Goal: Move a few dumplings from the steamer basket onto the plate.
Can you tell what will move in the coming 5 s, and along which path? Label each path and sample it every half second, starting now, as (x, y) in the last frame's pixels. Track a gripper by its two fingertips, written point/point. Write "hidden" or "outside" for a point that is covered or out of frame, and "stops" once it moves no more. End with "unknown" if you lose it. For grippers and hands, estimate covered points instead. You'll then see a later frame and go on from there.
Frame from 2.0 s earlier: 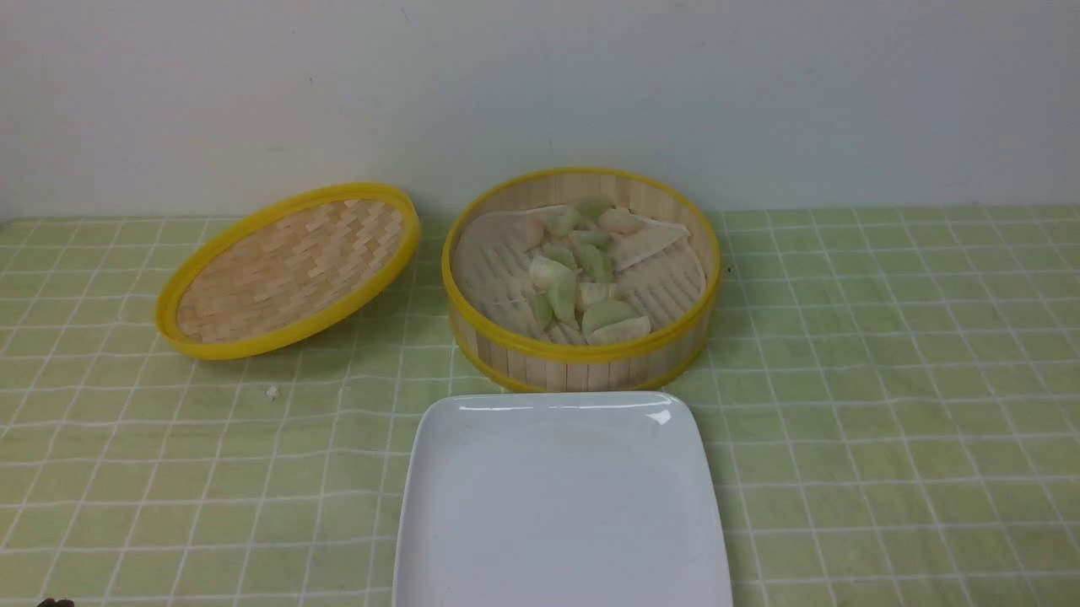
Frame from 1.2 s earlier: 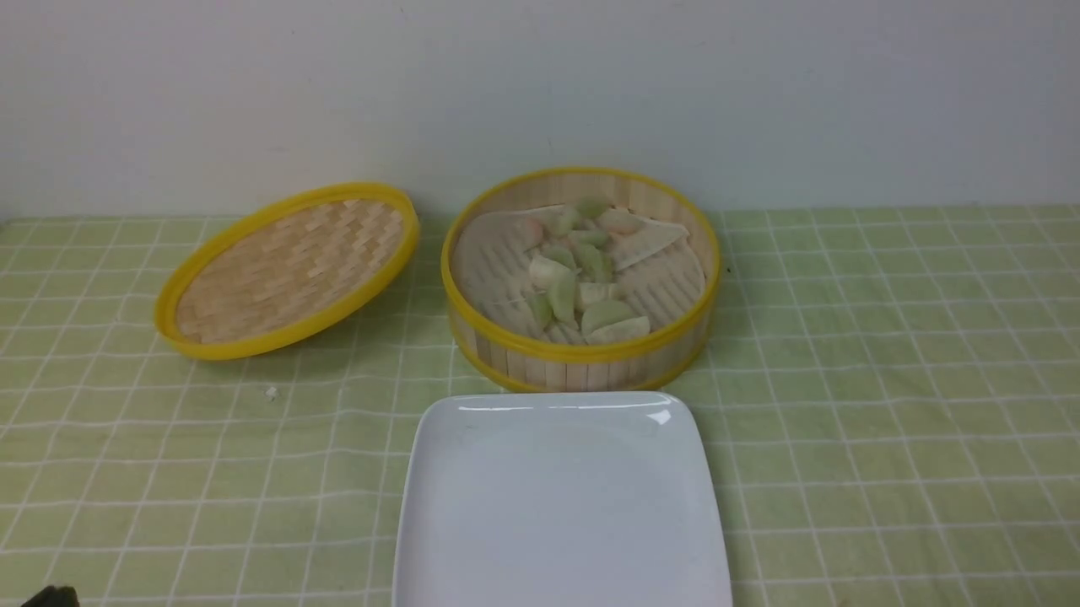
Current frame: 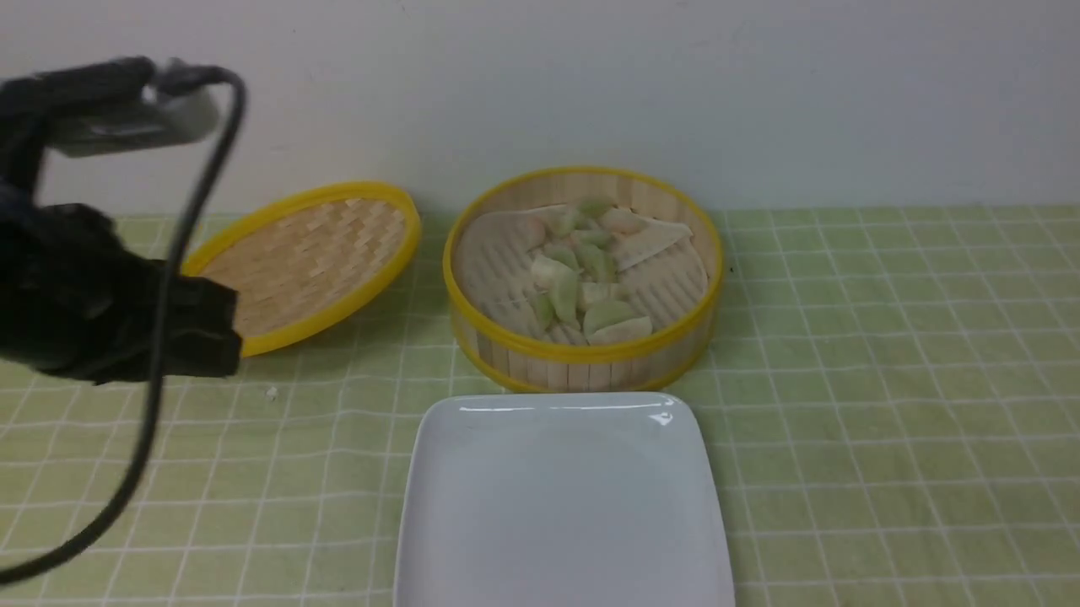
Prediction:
small green dumpling: (562, 295) (562, 296) (562, 297) (558, 290) (537, 249) (527, 365) (555, 578) (525, 559) stops
green crescent dumpling: (607, 315) (607, 315) (607, 315) (607, 315) (607, 315) (607, 315) hidden (607, 315) (607, 315) (614, 309) (645, 309)
robot's left gripper: (229, 357)/(229, 357) (493, 284)/(493, 284) (521, 280)/(549, 294) (527, 309)/(546, 321) (523, 242)/(531, 247) (501, 434)/(510, 440) (495, 486)/(541, 515) (400, 408)/(400, 408) (238, 397)/(238, 397) (224, 391)/(224, 391) (222, 390)/(222, 390)
robot's right gripper: outside outside outside outside outside outside (976, 244)/(976, 244) (678, 222)/(690, 218) (575, 308)/(623, 283) (586, 318)/(628, 298) (613, 322)/(666, 305)

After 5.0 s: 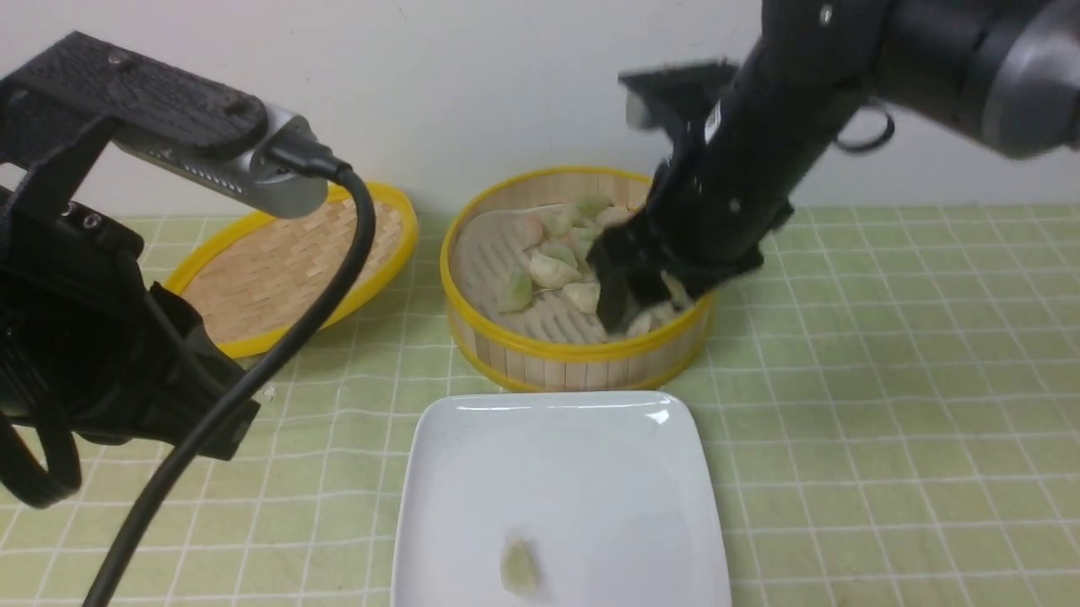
green crescent dumpling: (645, 309) (587, 487) (556, 506) (567, 521) stops
robot's left gripper: (222, 390)/(222, 390) (222, 390)/(222, 390) (221, 390)/(221, 390) (266, 321)/(266, 321) (66, 405)/(66, 405) (189, 575)/(189, 575) (78, 569)/(78, 569) outside stops
robot's right gripper: (613, 322)/(666, 305) (566, 470)/(633, 440) (767, 288)/(785, 281) outside outside outside outside outside outside outside outside

